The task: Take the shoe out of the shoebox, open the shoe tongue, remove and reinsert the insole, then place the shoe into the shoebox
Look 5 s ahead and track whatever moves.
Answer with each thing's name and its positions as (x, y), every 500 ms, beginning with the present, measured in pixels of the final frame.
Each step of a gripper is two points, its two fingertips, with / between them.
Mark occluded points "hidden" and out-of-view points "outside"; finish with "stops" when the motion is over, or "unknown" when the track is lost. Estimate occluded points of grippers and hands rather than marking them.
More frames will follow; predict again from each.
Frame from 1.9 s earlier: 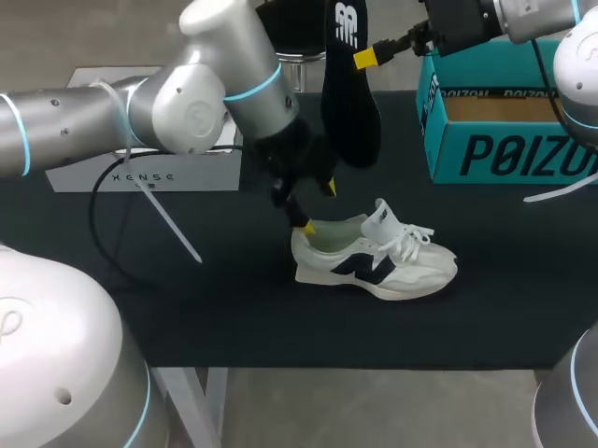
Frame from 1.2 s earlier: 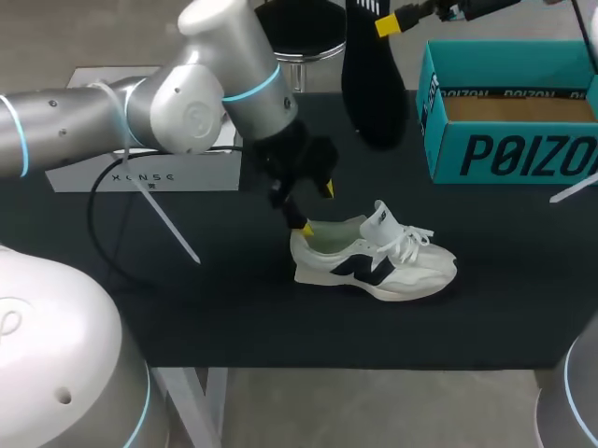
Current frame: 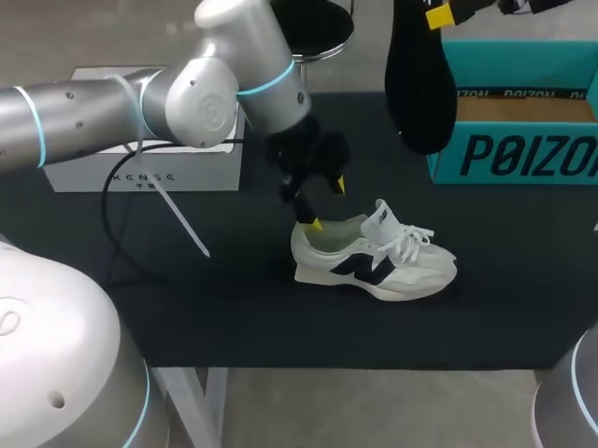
white sneaker: (372, 257) (372, 257) (372, 257) (372, 258) (367, 257) (359, 248) (364, 243) (362, 252) (363, 262) (365, 266) (365, 266)
robot's left gripper: (338, 197)/(319, 229) (341, 196)/(322, 229) (349, 216)/(334, 248) (345, 234)/(342, 241) (344, 226)/(343, 228) (352, 204)/(350, 205) (369, 200)/(367, 200) (366, 212)/(364, 212) (374, 225)/(372, 225) (382, 231)/(375, 232) (403, 203)/(365, 216)

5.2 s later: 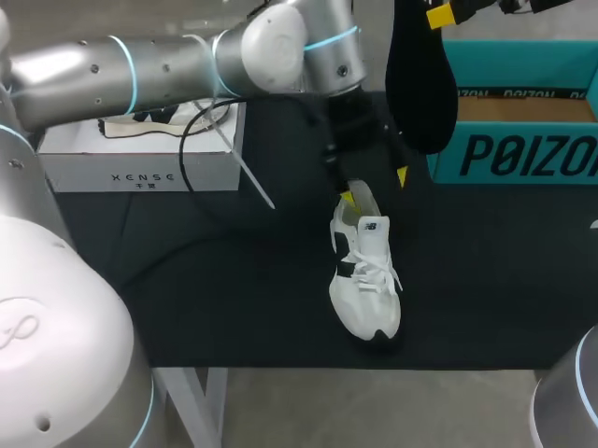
black and blue insole: (421, 62) (421, 62) (421, 62) (421, 62) (421, 62) (421, 62) (421, 62) (421, 62) (422, 79) (424, 107) (426, 135)
robot's left gripper: (398, 187)/(356, 205) (350, 165)/(311, 192) (338, 164)/(305, 199) (367, 121)/(334, 160) (316, 131)/(291, 164) (292, 142)/(287, 177) (308, 137)/(305, 174) (321, 129)/(318, 166) stops
robot's right gripper: (429, 21)/(430, 21) (429, 21)/(430, 21) (429, 21)/(430, 21) (429, 21)/(430, 21) (429, 21)/(430, 21) (429, 21)/(430, 21) (429, 21)/(429, 21) (429, 21)/(429, 21) (429, 21)/(429, 21) (433, 58)/(433, 58) (433, 108)/(433, 108)

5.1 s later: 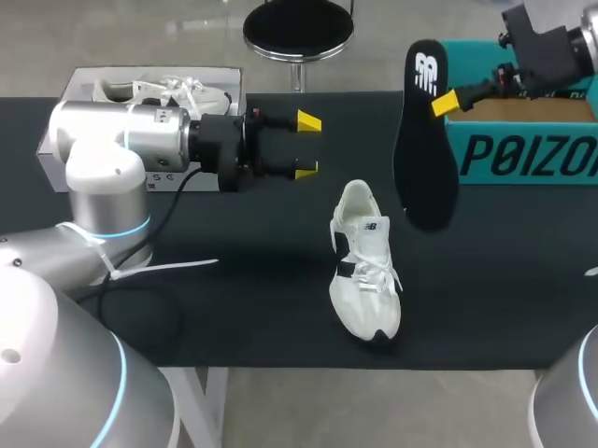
black and blue insole: (426, 141) (407, 130) (373, 130) (350, 134) (335, 127) (331, 125) (332, 127) (333, 129) (333, 131) (334, 133) (335, 139)
robot's left gripper: (320, 129)/(317, 166) (320, 129)/(317, 166) (320, 129)/(317, 166) (320, 129)/(317, 166) (320, 128)/(317, 165) (322, 121)/(320, 159) (326, 132)/(324, 145) (327, 139)/(327, 141) (325, 136)/(325, 138) stops
robot's right gripper: (434, 110)/(434, 110) (414, 97)/(414, 97) (375, 96)/(375, 96) (353, 103)/(353, 104) (336, 96)/(336, 96) (331, 94)/(331, 95) (332, 98)/(333, 98) (332, 101)/(332, 102) (352, 92)/(365, 103) (413, 102)/(440, 110) (454, 100)/(499, 87)

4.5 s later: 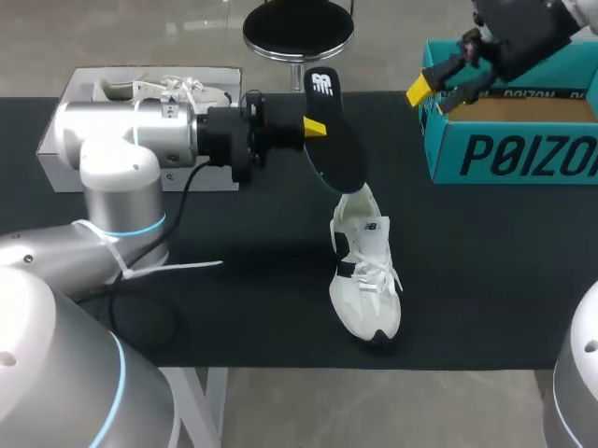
black and blue insole: (334, 133) (335, 139) (335, 144) (336, 149) (333, 160) (333, 169) (335, 172) (336, 167) (336, 162) (336, 157) (335, 148)
robot's left gripper: (325, 133)/(325, 135) (323, 133)/(322, 135) (328, 136)/(328, 138) (328, 145)/(328, 147) (329, 149)/(329, 151) (322, 163)/(322, 165) (329, 170)/(329, 173) (329, 161)/(328, 164) (329, 159)/(328, 161) stops
robot's right gripper: (413, 102)/(440, 110) (454, 100)/(499, 87) (446, 106)/(499, 69) (423, 108)/(468, 75) (411, 102)/(454, 69) stops

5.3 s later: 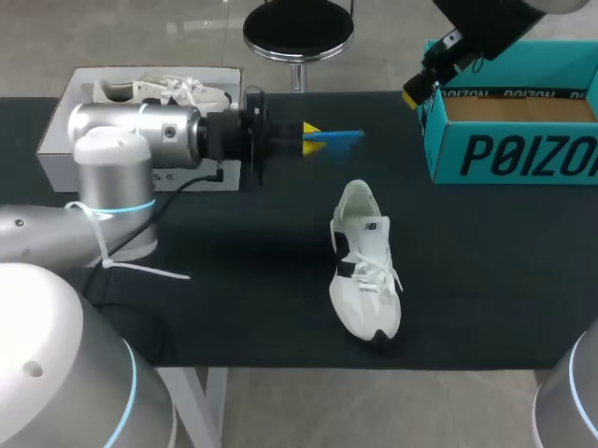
black and blue insole: (335, 142) (338, 132) (339, 124) (338, 125) (339, 126) (338, 119) (342, 119) (343, 124) (339, 115) (332, 112) (327, 122)
robot's left gripper: (326, 139)/(326, 142) (335, 134)/(335, 136) (334, 130)/(334, 132) (331, 122)/(330, 122) (333, 124)/(332, 124) (329, 108)/(328, 108) (342, 116)/(341, 115) (332, 114)/(332, 113) (333, 115)/(332, 114) (323, 102)/(323, 103) (323, 122)/(323, 124)

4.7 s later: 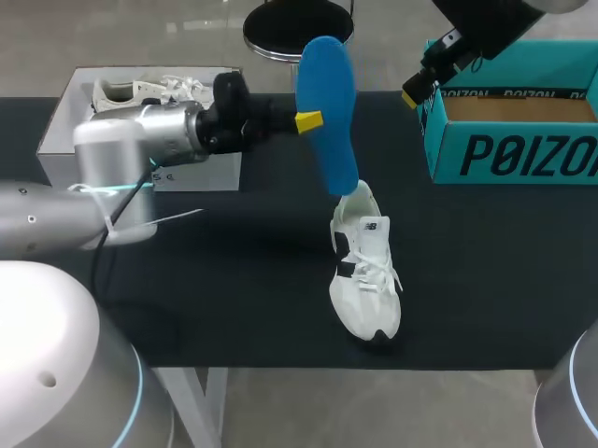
black and blue insole: (328, 112) (326, 127) (324, 142) (322, 151) (321, 158) (321, 159) (323, 153) (326, 144) (328, 133) stops
robot's left gripper: (322, 116)/(321, 117) (323, 121)/(323, 123) (318, 143)/(318, 145) (318, 146)/(318, 149) (316, 147)/(316, 149) (307, 168)/(307, 170) (307, 160)/(307, 161) (321, 140)/(321, 141) stops
robot's right gripper: (410, 102)/(453, 69) (410, 102)/(453, 69) (410, 102)/(453, 69) (410, 102)/(453, 69) (410, 102)/(453, 69) (410, 102)/(453, 69) (410, 102)/(453, 69) (410, 102)/(453, 69) (410, 102)/(453, 69) (419, 84)/(459, 62) (426, 85)/(450, 80)

